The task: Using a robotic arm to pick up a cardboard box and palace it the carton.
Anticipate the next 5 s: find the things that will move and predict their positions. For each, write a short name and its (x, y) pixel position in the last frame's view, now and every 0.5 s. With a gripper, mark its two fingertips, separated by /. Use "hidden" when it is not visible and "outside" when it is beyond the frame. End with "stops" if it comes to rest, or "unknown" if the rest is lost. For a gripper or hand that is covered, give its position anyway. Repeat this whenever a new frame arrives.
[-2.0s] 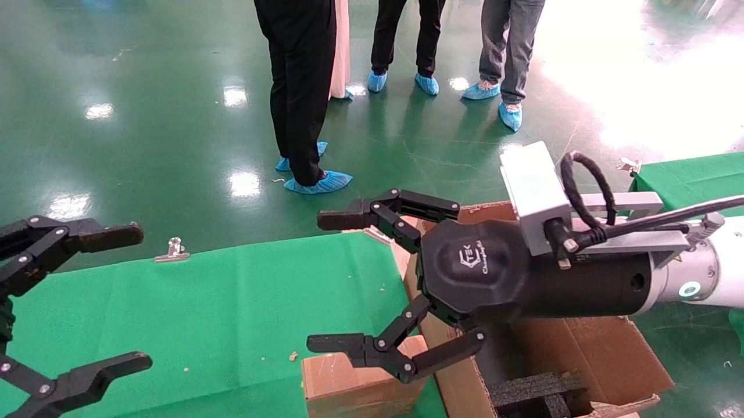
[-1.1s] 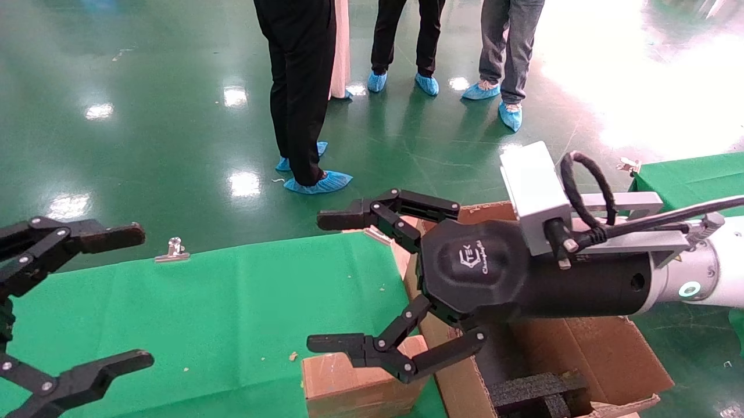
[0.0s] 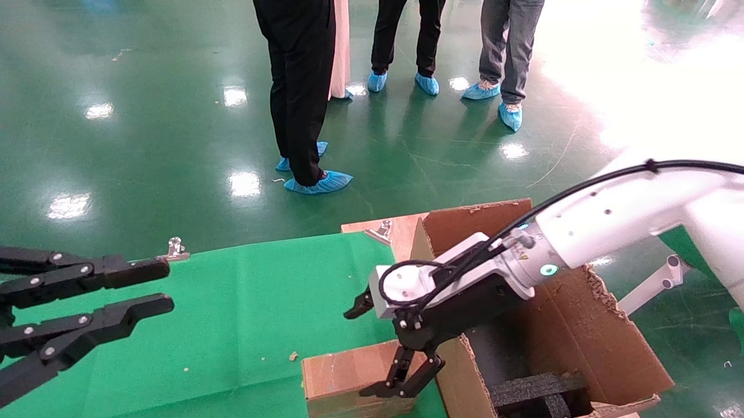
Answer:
small brown cardboard box: (364, 382) (364, 382) (364, 382) (364, 382) (363, 380) (364, 379) (366, 238) (465, 200) (553, 235) (571, 259) (575, 279)
robot's left gripper: (110, 313)/(105, 274) (111, 297)/(110, 288) (111, 299)/(110, 286) (108, 318)/(103, 270) (95, 346)/(87, 253) (86, 359)/(78, 246) stops
robot's right gripper: (365, 380)/(352, 319) (379, 387)/(359, 333) (387, 387)/(364, 335) (384, 386)/(363, 338) (377, 380)/(363, 348) (367, 346)/(361, 330) (390, 225)/(387, 211) (489, 187)/(488, 175) (577, 221)/(577, 211) (590, 251)/(590, 242) (586, 258)/(589, 251)

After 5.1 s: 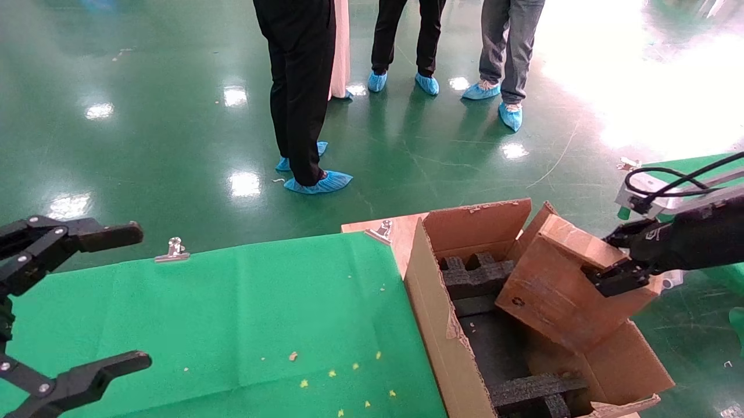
small brown cardboard box: (577, 283) (580, 296) (578, 297) (575, 289) (572, 281) (567, 288) (559, 300) (555, 304) (554, 302) (553, 303) (555, 311)
robot's right gripper: (586, 260)/(590, 254) (588, 270)/(594, 267) (588, 270)/(594, 267) (584, 262)/(591, 260) (576, 254)/(583, 252) (567, 266)/(574, 264) (557, 276)/(564, 273) (551, 283)/(557, 280) (553, 270)/(559, 267) (549, 286)/(555, 283) (552, 301)/(558, 298)

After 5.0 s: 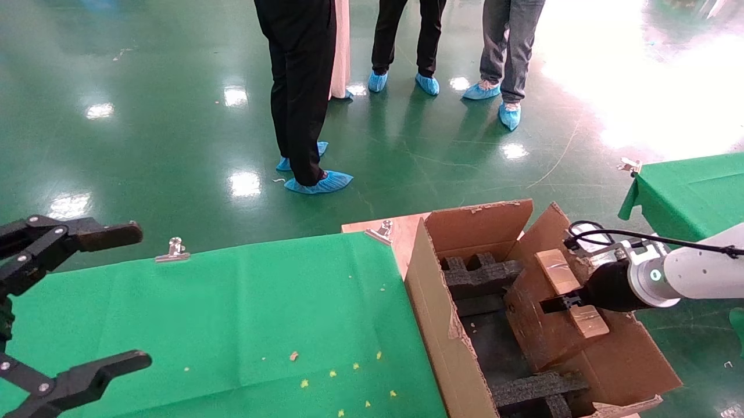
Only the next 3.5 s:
small brown cardboard box: (555, 311) (552, 320) (551, 322) (549, 323) (542, 329) (534, 339) stops
robot's right gripper: (552, 301)/(558, 298) (549, 310)/(554, 307) (546, 314)/(551, 311) (544, 313)/(552, 309) (538, 306)/(557, 297) (512, 260)/(542, 245) (465, 224)/(495, 198) (442, 231)/(470, 201)

